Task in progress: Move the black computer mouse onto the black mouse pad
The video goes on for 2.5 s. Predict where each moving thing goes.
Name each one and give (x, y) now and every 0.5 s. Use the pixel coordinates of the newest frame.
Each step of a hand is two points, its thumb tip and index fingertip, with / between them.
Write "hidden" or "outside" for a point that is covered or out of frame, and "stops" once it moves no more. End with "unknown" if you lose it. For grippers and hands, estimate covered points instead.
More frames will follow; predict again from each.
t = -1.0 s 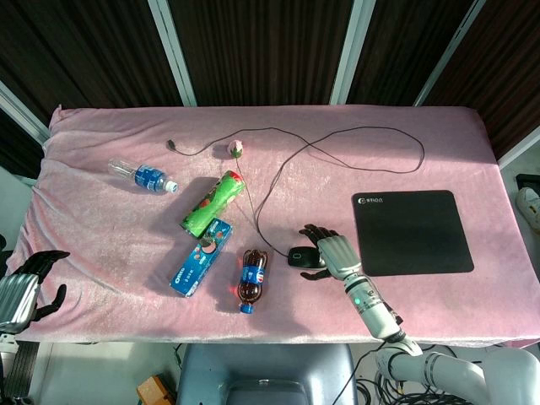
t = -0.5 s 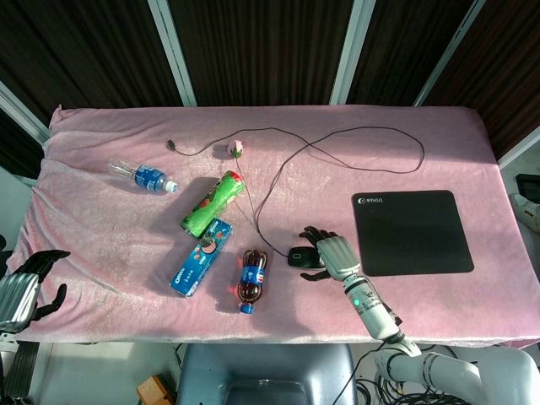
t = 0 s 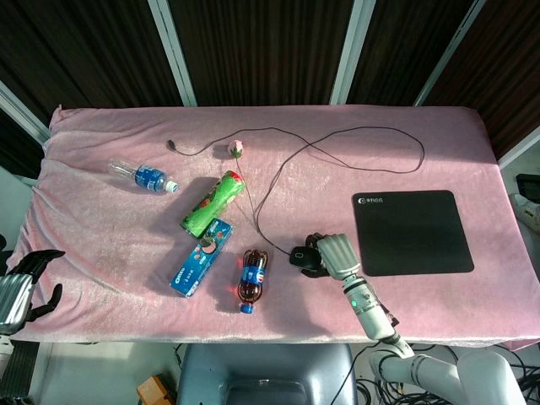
black wired computer mouse: (308, 259) (351, 241) (402, 230) (423, 232) stops
right robot hand: (302, 271)/(307, 243) (347, 252)/(354, 225) (399, 242)/(409, 214) (420, 246)/(428, 207) (414, 259)/(428, 205) (408, 275)/(435, 222)

